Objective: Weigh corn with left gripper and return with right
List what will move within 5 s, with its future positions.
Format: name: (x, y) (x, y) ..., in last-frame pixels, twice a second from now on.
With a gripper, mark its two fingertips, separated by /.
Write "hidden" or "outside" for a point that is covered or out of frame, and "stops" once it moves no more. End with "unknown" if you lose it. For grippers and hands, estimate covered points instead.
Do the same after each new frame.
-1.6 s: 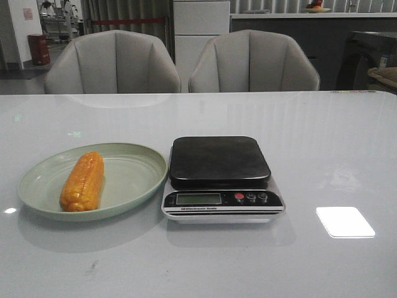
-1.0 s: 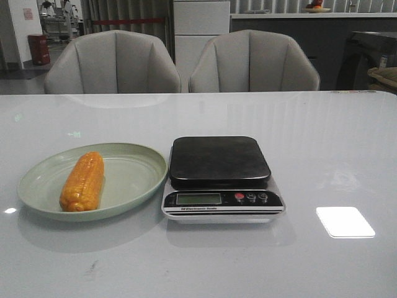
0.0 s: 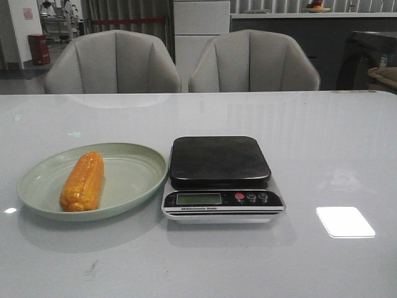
orange corn cob: (82, 182) (82, 182) (82, 182) (82, 182) (82, 182) (90, 177) (136, 147) (182, 127) (212, 145) (214, 146) (216, 147)
robot's left gripper: outside outside outside outside (19, 144)/(59, 145) (66, 188)/(103, 186) (107, 176)/(128, 175) (189, 147)/(211, 145) (212, 162)/(248, 154) (186, 117)/(222, 113) (78, 82)/(116, 80)

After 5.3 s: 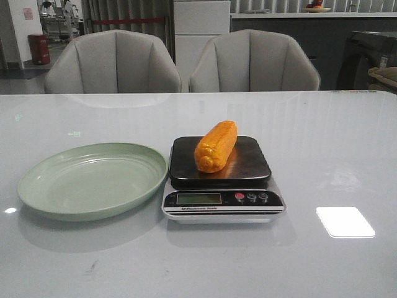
orange corn cob: (216, 147) (216, 147) (216, 147) (216, 147) (216, 147) (216, 147) (216, 147) (216, 147) (197, 130) (128, 135) (105, 171)
robot's right gripper: outside outside outside outside outside (342, 77)/outside (217, 90)/(265, 104) (195, 132)/(238, 140) (194, 150)/(225, 154) (98, 137)/(132, 143) (84, 177)/(123, 183)

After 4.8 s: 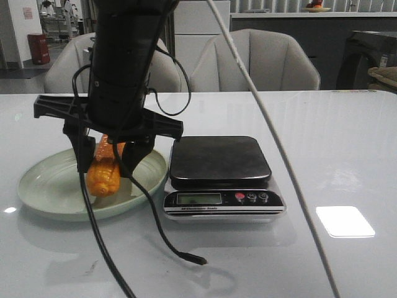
orange corn cob: (106, 166) (102, 179) stops
robot's right gripper: (88, 173)/(121, 178) (94, 162)/(137, 167) (177, 80)/(217, 80) (307, 52)/(349, 55) outside outside outside outside stops

